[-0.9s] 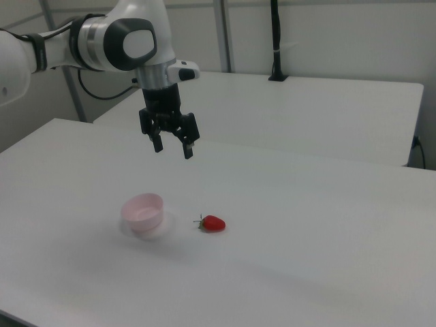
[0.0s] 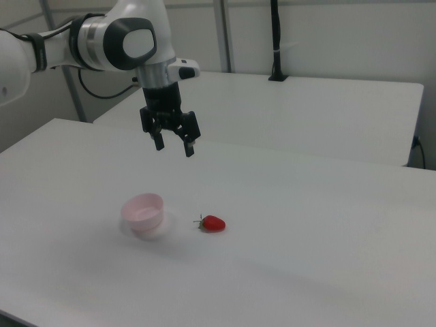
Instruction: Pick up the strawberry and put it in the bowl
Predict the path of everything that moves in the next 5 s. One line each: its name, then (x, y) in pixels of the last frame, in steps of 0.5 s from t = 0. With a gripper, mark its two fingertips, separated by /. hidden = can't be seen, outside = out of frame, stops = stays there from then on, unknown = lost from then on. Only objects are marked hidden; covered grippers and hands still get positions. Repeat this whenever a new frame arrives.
gripper: (190, 155)/(163, 150) (211, 155)/(186, 148) (228, 194)/(212, 178) (226, 211)/(220, 191) (223, 226)/(217, 206) (215, 233)/(210, 213) (217, 233)/(214, 220) (218, 230)/(214, 219) (214, 217)/(211, 206) (213, 226)/(208, 214) (213, 228)/(209, 219)

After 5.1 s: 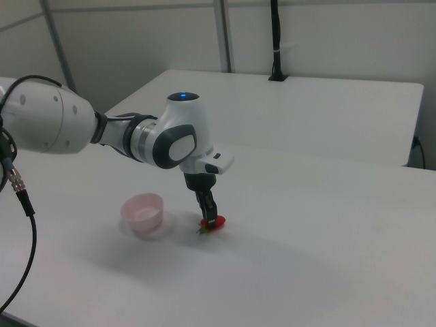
red strawberry: (213, 223) (212, 224) (212, 224) (212, 224) (212, 224) (212, 224) (213, 224) (212, 221) (212, 218) (206, 215) (178, 215)
gripper: (213, 227)/(209, 220) (213, 228)/(208, 219) (213, 230)/(207, 218) (213, 231)/(207, 221) (213, 230)/(208, 221) (214, 225)/(210, 216) (214, 228)/(209, 219) (214, 232)/(209, 223) (215, 232)/(209, 224) (208, 216)/(203, 208) (165, 188)/(159, 181)

